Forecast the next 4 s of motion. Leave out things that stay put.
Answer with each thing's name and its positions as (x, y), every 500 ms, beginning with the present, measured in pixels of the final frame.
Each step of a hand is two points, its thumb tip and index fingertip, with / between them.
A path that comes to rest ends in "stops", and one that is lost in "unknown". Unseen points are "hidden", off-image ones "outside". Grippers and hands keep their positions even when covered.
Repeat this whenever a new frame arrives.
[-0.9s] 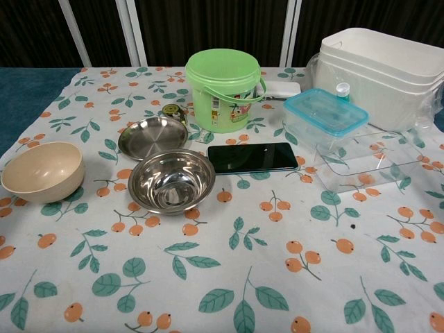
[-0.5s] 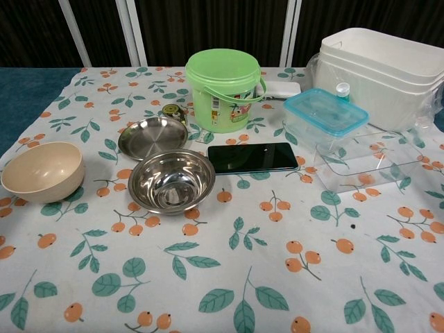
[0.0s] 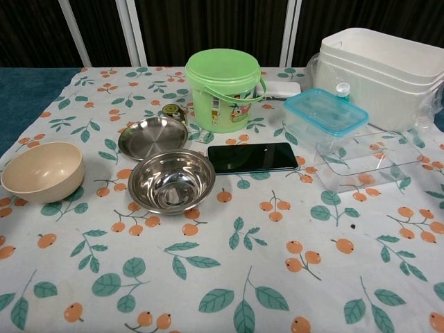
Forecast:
clear plastic rectangular tray: (366, 162) (366, 162) (366, 162) (366, 162) (366, 162) (364, 165) (365, 165) (383, 140) (402, 90)
black five-fingered robot hand: outside outside outside (421, 175)/(392, 125) (405, 178)/(390, 153) (393, 180)/(387, 170) (397, 172)/(394, 167) (419, 151)/(416, 148) outside

